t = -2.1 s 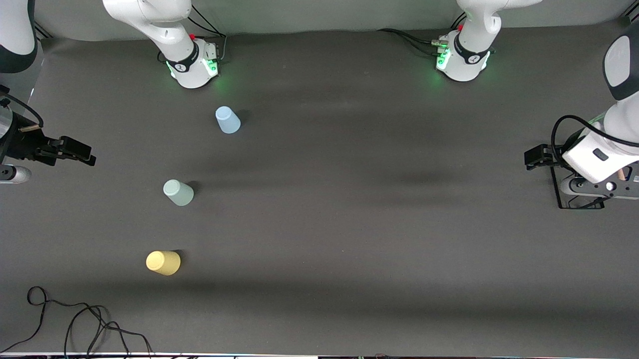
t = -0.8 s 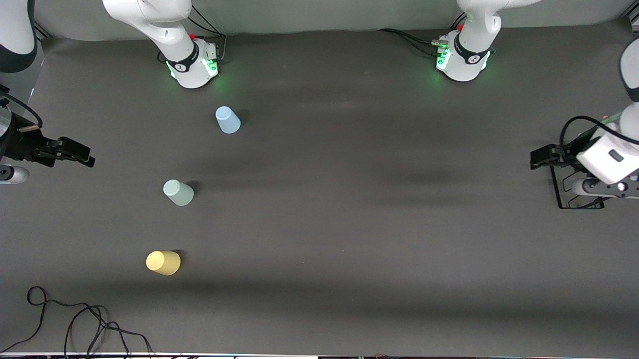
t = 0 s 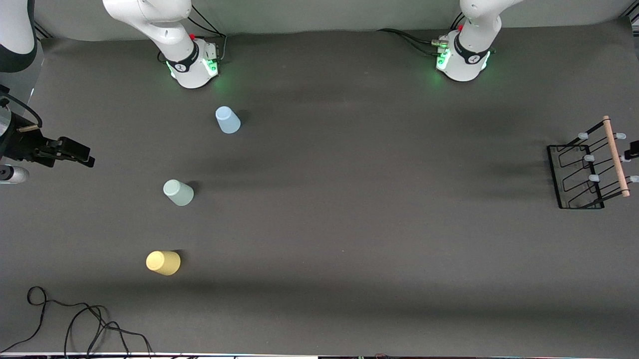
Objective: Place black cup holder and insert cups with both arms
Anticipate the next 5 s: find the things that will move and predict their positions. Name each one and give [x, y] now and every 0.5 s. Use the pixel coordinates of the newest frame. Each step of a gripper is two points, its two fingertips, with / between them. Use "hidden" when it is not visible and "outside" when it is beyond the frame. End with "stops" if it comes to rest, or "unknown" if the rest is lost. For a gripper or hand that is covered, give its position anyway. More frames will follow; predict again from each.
black wire cup holder with wooden handle: [589, 168] [590, 168] [591, 168] [593, 168] [599, 170] [561, 178] [457, 185] [376, 189] [320, 184] [310, 178] [310, 178]
robot's left gripper: [628, 155]/outside [626, 155]/outside [604, 155]/[627, 159] [614, 156]/[619, 157] [622, 156]/[628, 157] [579, 168]/[586, 169] [469, 176]/[475, 176] [362, 185]/[367, 184] [312, 173]/[317, 172] [302, 171]/[321, 170] [376, 169]/[410, 163]
robot's right gripper: [55, 164]/[92, 164] [55, 164]/[92, 164] [56, 164]/[92, 164] [56, 164]/[93, 164] [56, 164]/[93, 164] [56, 164]/[93, 164] [56, 164]/[93, 164] [57, 164]/[93, 164] [62, 163]/[98, 163] [90, 146]/[125, 143] [118, 166]/[148, 163]

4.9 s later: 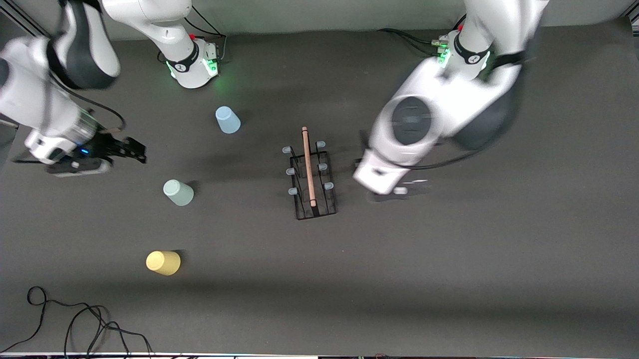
pale green cup: [179, 192] [179, 192] [178, 193] [170, 192] [149, 186] [143, 159] [221, 133] [272, 134] [280, 141] [285, 147] [289, 154]
robot's left gripper: [362, 172]/[396, 165] [488, 157]/[528, 152] [534, 153]/[572, 151] [532, 159]/[572, 162] [542, 160]/[584, 163] stops
robot's right gripper: [112, 163]/[143, 160] [145, 184]/[172, 182] [156, 189]/[181, 187] [162, 189]/[180, 188] [141, 185]/[161, 183] [118, 148]/[141, 150] [215, 118]/[233, 130] [267, 120]/[282, 133] [278, 134]/[291, 147] [281, 140]/[296, 153] [269, 124]/[290, 144]

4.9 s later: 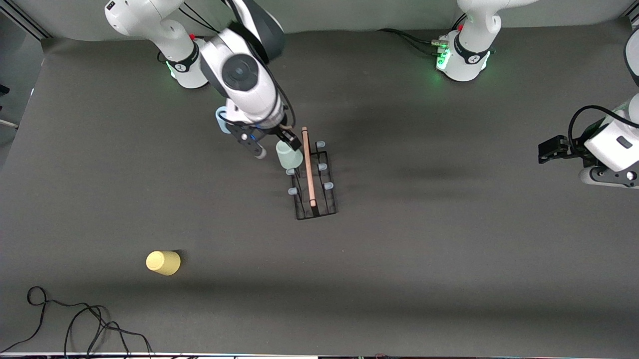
yellow cup: [164, 262] [164, 262] [164, 262] [164, 262] [164, 262] [164, 260] [165, 257] [142, 214] [205, 182] [262, 177] [282, 185]
robot's right gripper: [272, 126]/[293, 146] [203, 146]/[233, 160] [110, 201]/[146, 201] [120, 242]/[151, 240] [138, 264]/[167, 262] [145, 263]/[171, 261] [149, 257]/[168, 255] [109, 217]/[133, 215] [189, 172]/[210, 182] [260, 162]/[276, 177] [275, 174]/[290, 188]

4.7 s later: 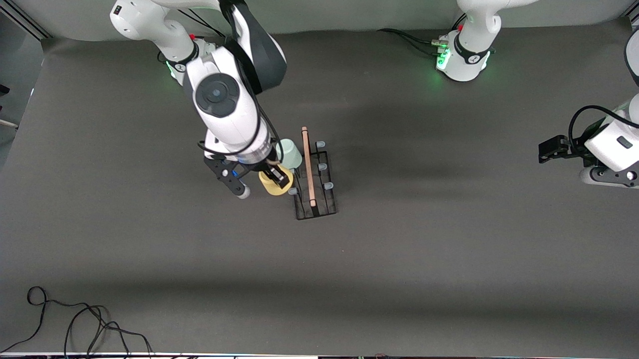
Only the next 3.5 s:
yellow cup: [276, 179] [285, 188] [292, 196] stops
robot's right gripper: [266, 169]/[281, 184] [278, 176]/[292, 191] [284, 186]/[298, 200] [282, 185]/[300, 206] [252, 148]/[276, 171] [175, 144]/[207, 158] [105, 151]/[141, 155] [55, 157]/[91, 155]

